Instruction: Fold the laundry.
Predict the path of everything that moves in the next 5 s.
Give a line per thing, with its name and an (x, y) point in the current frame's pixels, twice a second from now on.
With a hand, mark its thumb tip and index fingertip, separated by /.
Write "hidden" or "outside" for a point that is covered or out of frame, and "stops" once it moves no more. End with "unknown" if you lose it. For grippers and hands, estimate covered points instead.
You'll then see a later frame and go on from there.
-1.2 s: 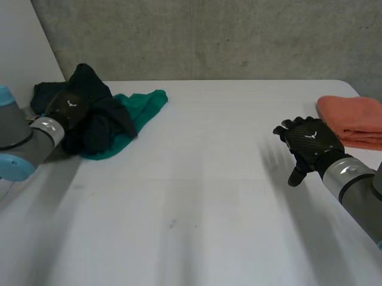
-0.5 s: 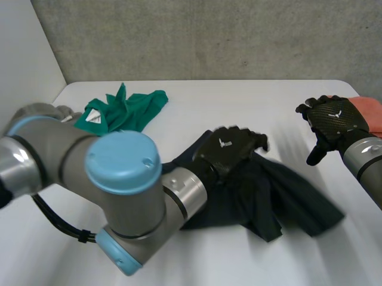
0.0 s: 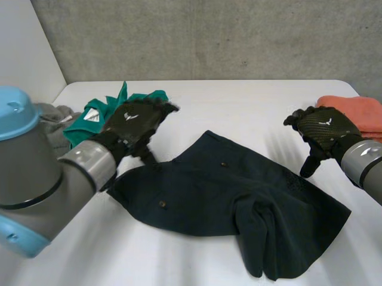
dark shorts: (236, 203) (236, 203) (227, 200) (219, 197) (214, 195) (216, 194) (210, 179) (212, 158) (216, 135) (227, 164) (233, 178)
left robot hand: (157, 168)/(178, 109) (129, 191)/(141, 173) (151, 176)/(170, 141) (173, 161)/(200, 109) (171, 161)/(199, 110) (166, 167)/(181, 148) (164, 131)/(173, 119) (162, 129)/(170, 116) (161, 137)/(168, 124) (165, 197)/(174, 184) (172, 186)/(181, 173)
right robot hand: (304, 175)/(285, 123) (296, 183)/(274, 132) (306, 176)/(285, 125) (316, 170)/(296, 118) (310, 194)/(288, 144) (296, 206)/(283, 181) (285, 167)/(273, 153) (284, 150)/(274, 137) (285, 141)/(277, 127) (294, 189)/(287, 176) (298, 193)/(291, 181)

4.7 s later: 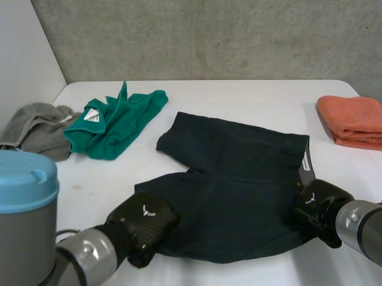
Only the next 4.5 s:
dark shorts: (233, 189) (233, 170) (233, 97) (231, 77) (228, 137) (229, 173) (232, 165) (242, 156) (257, 159) (249, 162)
left robot hand: (168, 235)/(178, 222) (174, 153)/(183, 141) (153, 57)/(159, 53) (140, 43)/(146, 40) (141, 151)/(149, 139) (164, 168)/(173, 154) (187, 122)/(195, 106) (188, 110)/(197, 88) (182, 120)/(192, 90) (175, 115)/(185, 82)
right robot hand: (300, 224)/(292, 212) (297, 172)/(290, 160) outside outside (300, 194)/(292, 181) (303, 184)/(295, 171) (297, 143)/(291, 130) (310, 135)/(304, 121) (340, 158)/(333, 145) (249, 166)/(241, 154)

